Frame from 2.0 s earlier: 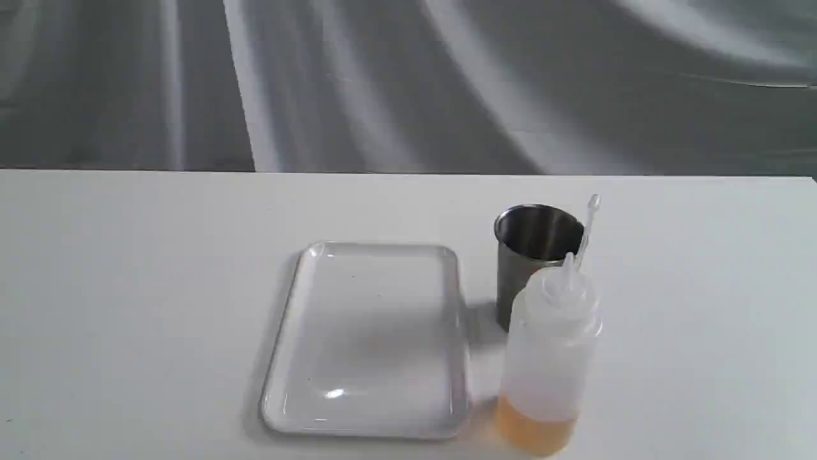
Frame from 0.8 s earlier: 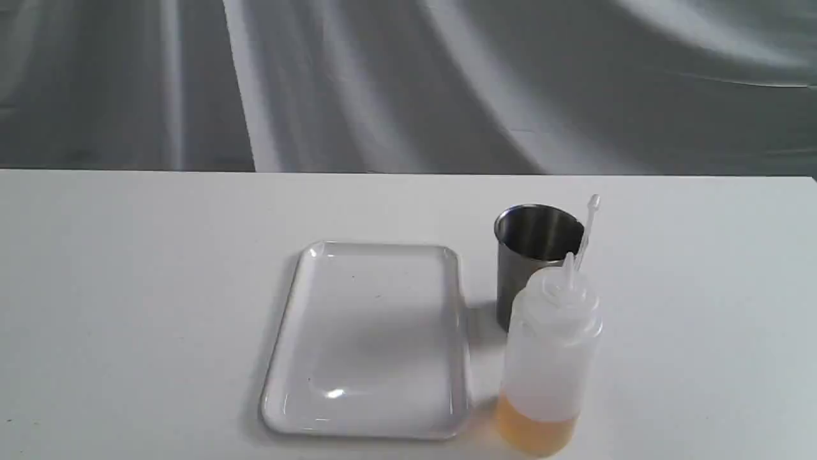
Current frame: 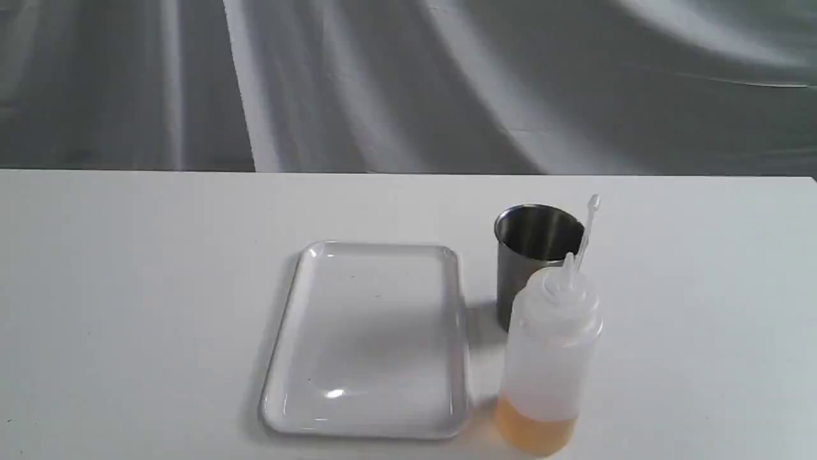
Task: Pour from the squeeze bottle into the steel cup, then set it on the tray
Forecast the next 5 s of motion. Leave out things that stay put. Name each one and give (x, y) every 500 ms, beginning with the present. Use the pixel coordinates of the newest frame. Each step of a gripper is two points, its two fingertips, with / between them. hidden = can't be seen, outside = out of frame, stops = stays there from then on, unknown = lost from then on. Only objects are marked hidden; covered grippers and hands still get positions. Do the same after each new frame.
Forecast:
robot's right gripper: outside outside outside outside outside outside (808, 81)/(808, 81) (743, 290)/(743, 289) (658, 367)/(787, 292) (588, 405)/(698, 331) (546, 435)/(642, 363)

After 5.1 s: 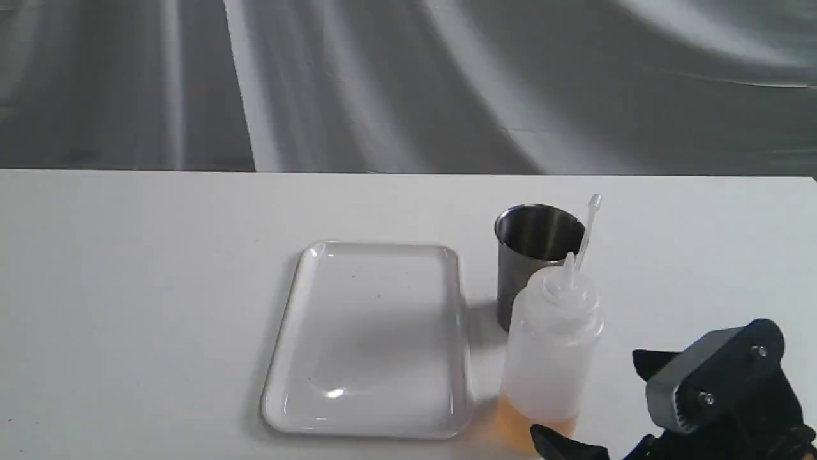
translucent squeeze bottle with amber liquid: (550, 359) (550, 359) (550, 359) (550, 359) (550, 359) (550, 359) (551, 358) (551, 357) (603, 265) (646, 147) (747, 92)
robot's right gripper: (540, 435)/(634, 364) (517, 425)/(610, 366) (518, 409)/(612, 358) (510, 388)/(604, 339) (496, 384)/(587, 335) (493, 389)/(583, 338) (509, 380)/(569, 346) (509, 379)/(568, 346) (543, 300)/(613, 268) (579, 177)/(663, 130) (706, 83)/(807, 46)

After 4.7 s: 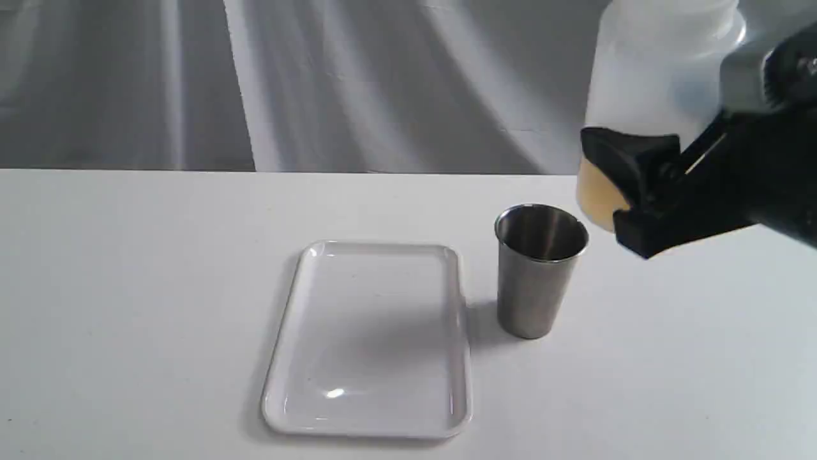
translucent squeeze bottle with amber liquid: (654, 100) (809, 87) (762, 117) (724, 138) (697, 185) (698, 179) (699, 174) (702, 174) (701, 174) (694, 155) (690, 147)
robot's right gripper: (602, 128)/(688, 83) (755, 103)/outside (707, 193)/(787, 146) (695, 168)/(768, 117) (688, 217)/(748, 166) (712, 219)/(754, 156) (713, 211)/(733, 141) (703, 207)/(704, 137) (709, 207)/(697, 138) (699, 184)/(681, 116) (700, 179)/(670, 116)

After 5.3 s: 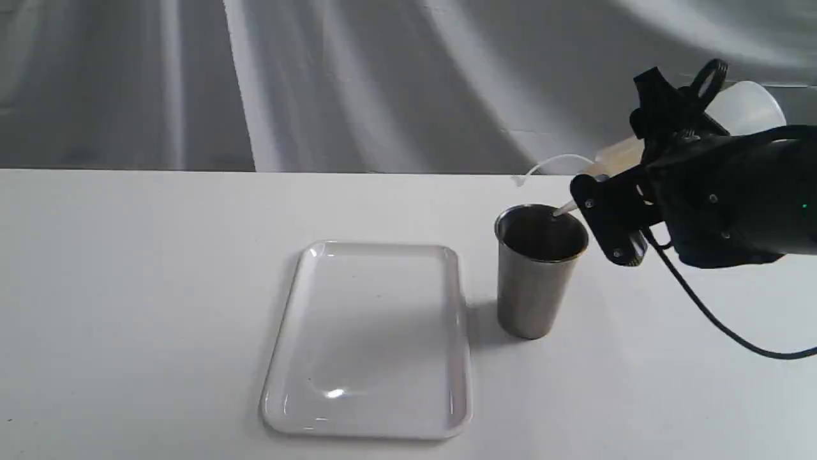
translucent squeeze bottle with amber liquid: (689, 146) (686, 140) (683, 134) (680, 128) (688, 164) (696, 201) (717, 166) (781, 61) (673, 19) (665, 7) (594, 12)
robot's right gripper: (701, 179)/(668, 117) (693, 155)/(655, 95) (695, 154)/(653, 96) (690, 165)/(662, 101) (687, 203)/(684, 133) (689, 242)/(705, 174) (684, 197)/(750, 148) (734, 72)/outside (620, 9)/(707, 18) outside/(699, 30) outside

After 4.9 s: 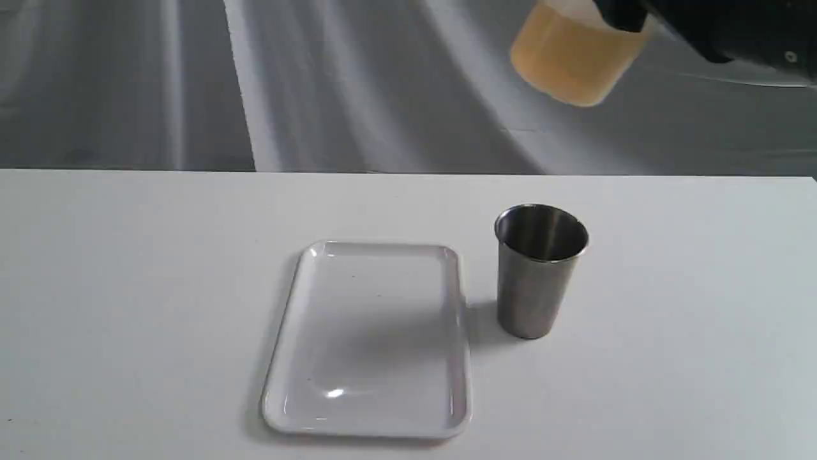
translucent squeeze bottle with amber liquid: (622, 0) (485, 61) (422, 139) (381, 192) (355, 229) (339, 259) (338, 269) stops
robot's right gripper: outside (431, 69)/(508, 49) (369, 190)/(434, 153) (347, 242)/(405, 203) (319, 275)/(372, 233) (310, 289)/(360, 250) (311, 298)/(362, 263) (311, 297)/(362, 263) (298, 306)/(374, 256) (303, 309)/(382, 256) (334, 346)/(415, 284)

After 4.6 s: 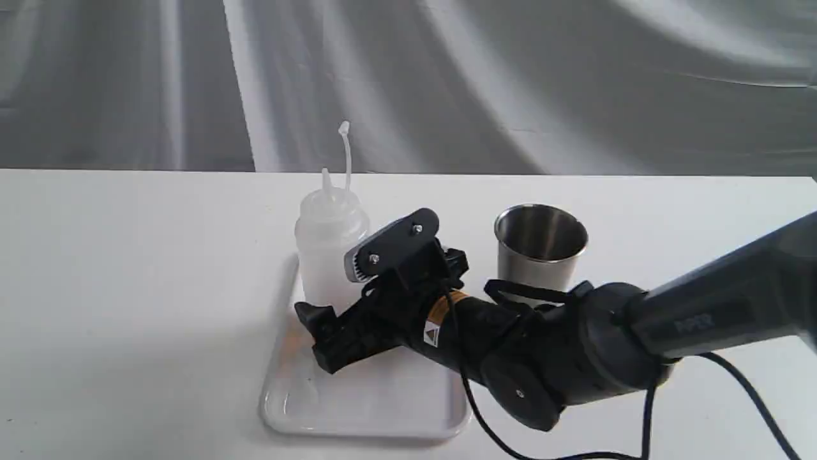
robot's right gripper: (309, 314)/(389, 260) (338, 350)/(420, 285) (350, 325)/(438, 253) (374, 324)/(469, 243) (383, 327)/(480, 227) (396, 353)/(493, 242) (489, 379)/(529, 321) (576, 393)/(576, 393) (599, 443)/(599, 443) outside outside

